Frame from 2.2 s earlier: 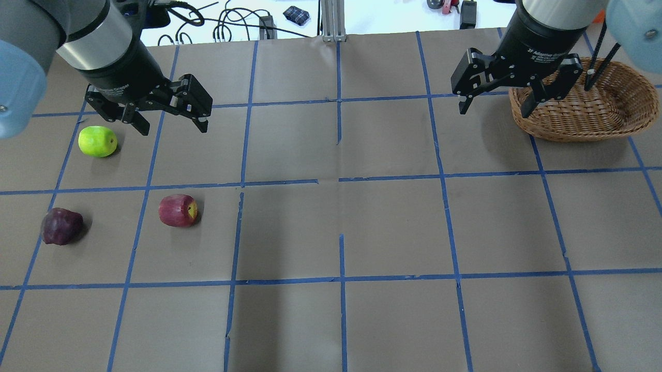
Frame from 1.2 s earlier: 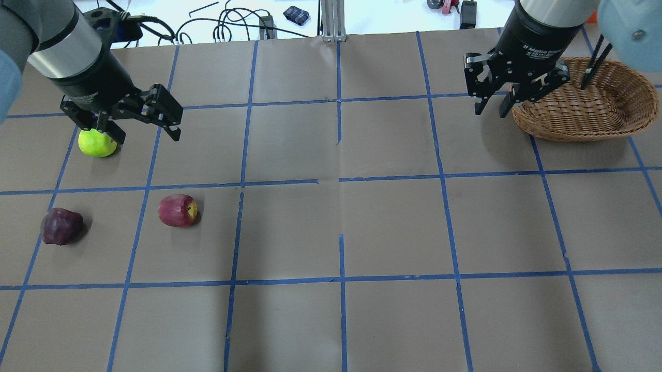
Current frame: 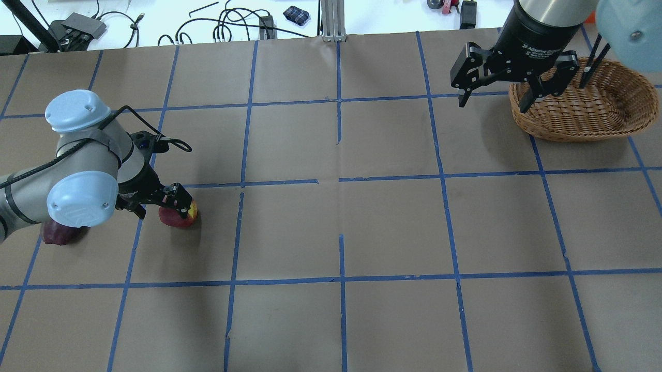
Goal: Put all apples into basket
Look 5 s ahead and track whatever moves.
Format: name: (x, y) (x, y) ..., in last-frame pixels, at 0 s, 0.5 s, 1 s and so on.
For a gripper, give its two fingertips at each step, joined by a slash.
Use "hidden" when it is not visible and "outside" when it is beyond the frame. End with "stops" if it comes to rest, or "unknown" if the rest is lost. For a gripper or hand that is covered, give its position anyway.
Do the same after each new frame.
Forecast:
red apple: (179, 211) (178, 212) (189, 204) (219, 180) (262, 172) (318, 183) (345, 189) stops
robot's left gripper: (146, 216)/(184, 215) (156, 218)/(190, 217) (162, 215)/(188, 214) (187, 185)/(215, 180) (260, 176)/(287, 164) (327, 190)/(350, 176) (327, 202)/(360, 183) (320, 182)/(353, 161) (259, 165)/(300, 149) (166, 165)/(209, 158) (79, 183)/(119, 182)
robot's right gripper: (463, 103)/(518, 109) (462, 104)/(518, 110) (462, 105)/(518, 111) (462, 105)/(518, 110) (460, 108)/(514, 113) (453, 107)/(504, 112) (448, 109)/(497, 114) (428, 115)/(474, 118) (391, 127)/(436, 129) (353, 140)/(394, 142) (328, 165)/(366, 165)

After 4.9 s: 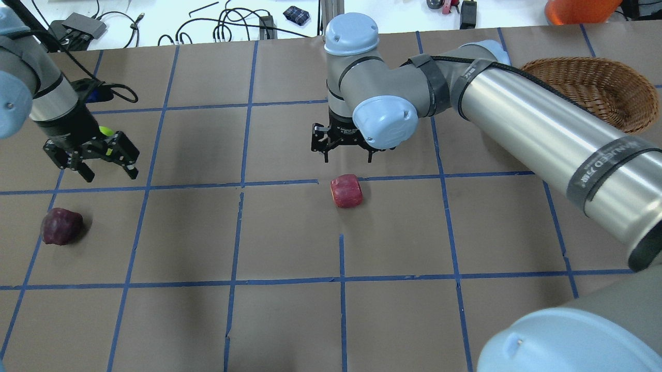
red apple: (346, 191) (346, 191) (346, 191) (347, 188) (418, 136) (512, 95) (606, 91) (621, 101) stops
dark purple apple: (63, 225) (63, 225) (62, 225) (56, 226) (62, 220) (91, 205) (161, 185) (237, 177) (302, 179) (332, 187) (339, 181)
robot's left gripper: (96, 180)/(137, 176) (34, 195)/(68, 202) (40, 205)/(67, 215) (48, 224)/(73, 232) (55, 227)/(76, 233) (86, 208)/(110, 211) (155, 190)/(183, 185) (227, 183)/(257, 174) (294, 186)/(321, 173) (320, 195)/(347, 182) (324, 185)/(357, 168)
robot's right gripper: (330, 159)/(369, 160) (329, 182)/(367, 181) (328, 191)/(365, 190) (333, 188)/(359, 188) (371, 141)/(400, 144) (492, 90)/(523, 95) (586, 88)/(619, 86) (604, 100)/(636, 96) (608, 99)/(638, 95) (606, 98)/(641, 92) (609, 86)/(654, 77)

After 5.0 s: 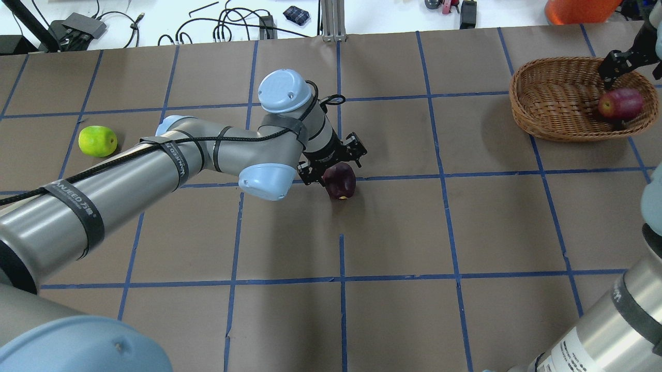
dark purple apple: (339, 181) (344, 179) (344, 179) (344, 179) (344, 179) (344, 179) (345, 179) (376, 139) (503, 83) (572, 76) (592, 87)
green apple: (97, 142) hidden (97, 142) (97, 142) (97, 142) (97, 142) (96, 141) (93, 136) (106, 132) (139, 132) (196, 138)
robot's left gripper: (324, 184)/(357, 167) (288, 166)/(324, 149) (193, 158)/(233, 155) (109, 151)/(144, 157) (76, 118)/(109, 127) (74, 125)/(105, 134) (86, 141)/(114, 149) (86, 142)/(108, 147) (97, 140)/(120, 144) (128, 139)/(154, 141) (185, 150)/(213, 146)
robot's right gripper: (608, 85)/(653, 77) (557, 77)/(601, 70) (430, 97)/(472, 97) (354, 147)/(395, 143) (333, 176)/(371, 172) (326, 183)/(362, 180) (329, 184)/(361, 181) (354, 147)/(386, 145) (478, 80)/(514, 82) (560, 81)/(595, 77) (580, 94)/(614, 88)

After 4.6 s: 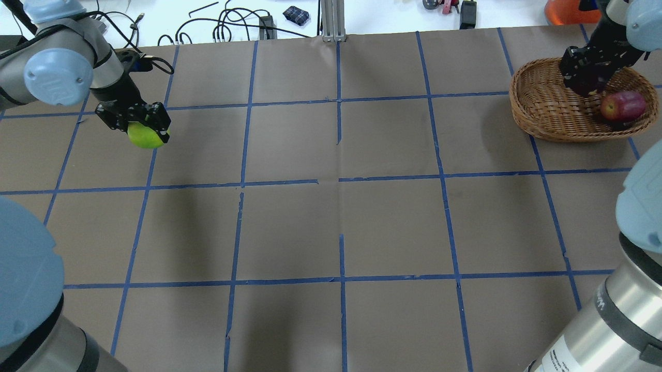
dark purple apple: (585, 76) (594, 90) (594, 100) (590, 107) stops
green apple: (147, 132) (211, 140) (276, 150) (330, 167) (337, 178) stops
robot's left gripper: (139, 141)/(165, 141) (198, 151)/(227, 146) (265, 155)/(293, 147) (319, 176)/(346, 166) (322, 191)/(357, 180) (306, 173)/(346, 161) (214, 162)/(263, 156) (167, 153)/(220, 149) (164, 142)/(217, 139) (155, 147)/(210, 145) (155, 147)/(210, 145)
robot's right gripper: (568, 83)/(602, 78) (580, 96)/(614, 91) (582, 103)/(618, 98) (584, 99)/(626, 93) (588, 87)/(633, 81) (548, 79)/(593, 75) (447, 90)/(491, 89) (358, 142)/(401, 136) (327, 174)/(366, 168) (320, 179)/(357, 174) (321, 183)/(357, 178)

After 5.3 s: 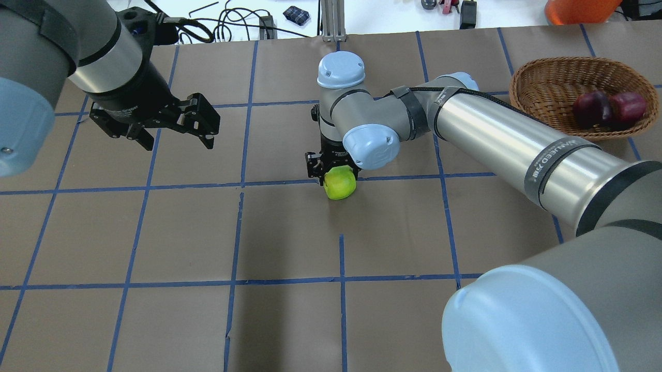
green apple: (339, 182) (361, 158) (459, 101) (542, 86) (561, 94) (554, 108) (550, 113) stops
robot's right gripper: (322, 183)/(356, 178) (334, 160)/(363, 156) (445, 98)/(478, 98) (529, 84)/(562, 81) (546, 91)/(578, 88) (547, 99)/(589, 95) (562, 92)/(610, 90) (536, 89)/(590, 89) (476, 115)/(533, 115) (467, 124)/(524, 122) (481, 119)/(540, 120)

